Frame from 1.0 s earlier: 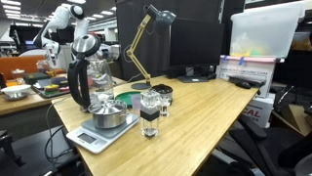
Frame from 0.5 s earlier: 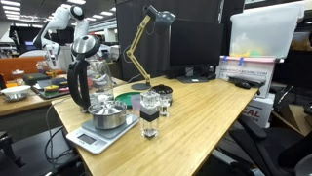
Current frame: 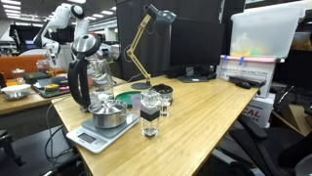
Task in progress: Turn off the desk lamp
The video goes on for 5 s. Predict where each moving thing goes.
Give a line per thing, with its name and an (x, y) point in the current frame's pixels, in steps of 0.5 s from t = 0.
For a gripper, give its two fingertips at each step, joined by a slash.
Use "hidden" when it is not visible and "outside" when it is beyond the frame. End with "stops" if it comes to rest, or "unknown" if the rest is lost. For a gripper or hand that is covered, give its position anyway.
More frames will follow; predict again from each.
gripper: outside outside (60, 20)/(32, 18) (62, 19)/(33, 16) (63, 26)/(39, 26) (68, 38)/(48, 38) (69, 37)/(49, 38) (81, 52)/(65, 52) (91, 63)/(79, 63) (94, 71)/(89, 71) (96, 78)/(96, 78)

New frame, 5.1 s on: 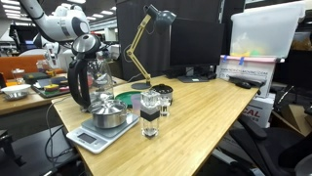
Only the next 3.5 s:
gripper: (97, 79)/(97, 79) (95, 84)/(95, 84) (99, 85)/(99, 85) (101, 85)/(101, 85) (99, 88)/(99, 88) (100, 88)/(99, 88) (100, 63)/(100, 63) (85, 45)/(80, 45)

